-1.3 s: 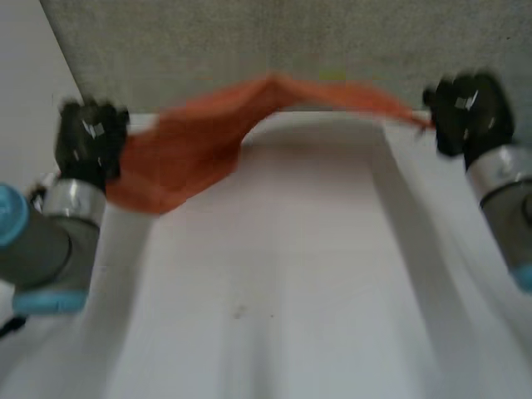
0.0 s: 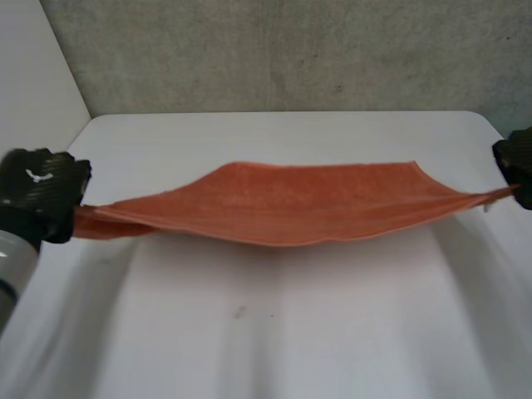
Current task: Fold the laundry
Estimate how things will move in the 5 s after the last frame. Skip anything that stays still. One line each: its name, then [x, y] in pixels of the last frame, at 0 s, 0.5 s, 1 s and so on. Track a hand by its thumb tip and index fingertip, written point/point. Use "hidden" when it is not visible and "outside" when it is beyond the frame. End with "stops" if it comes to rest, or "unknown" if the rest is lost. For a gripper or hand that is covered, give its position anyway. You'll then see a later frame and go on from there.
orange towel: [293, 204] [293, 234] [284, 119] [287, 150] [296, 229] [299, 236] [301, 229] [301, 229] [303, 229] [378, 242] [314, 235]
left robot hand: [76, 215]/[82, 202] [108, 190]/[113, 177] [104, 125]/[107, 111] [107, 185]/[111, 171] [123, 222]/[128, 210] [140, 190]/[147, 163] [154, 196]/[165, 140] [163, 237]/[174, 157] [161, 241]/[172, 162] [160, 240]/[171, 161] [164, 244]/[175, 165]
right robot hand: [517, 194]/[508, 181] [485, 189]/[476, 176] [471, 128]/[464, 114] [481, 174]/[471, 160] [476, 220]/[463, 209] [458, 200]/[446, 170] [453, 212]/[442, 166] [464, 257]/[453, 222] [471, 249]/[466, 234] outside [264, 278]/[229, 236]

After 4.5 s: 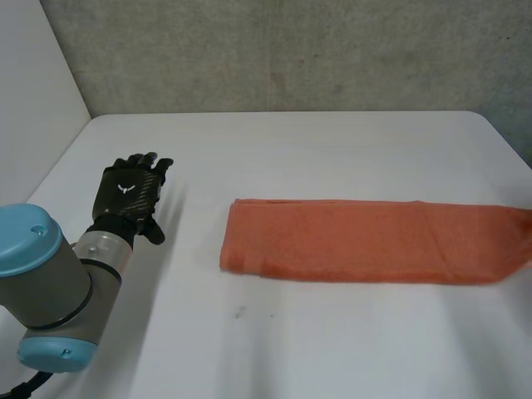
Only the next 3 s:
orange towel: [378, 242] [314, 235] [308, 238] [301, 239] [293, 239] [284, 239] [284, 239]
left robot hand: [160, 240]/[171, 161] [164, 244]/[175, 165] [199, 228]/[216, 143] [226, 228]/[246, 142] [244, 253]/[260, 172] [261, 277]/[274, 203] [201, 174]/[216, 80]
right robot hand: outside [264, 278]/[229, 236] [329, 228]/[308, 202] [359, 208]/[347, 186] [338, 235]/[326, 195] [318, 263]/[305, 204] [376, 155]/[365, 76]

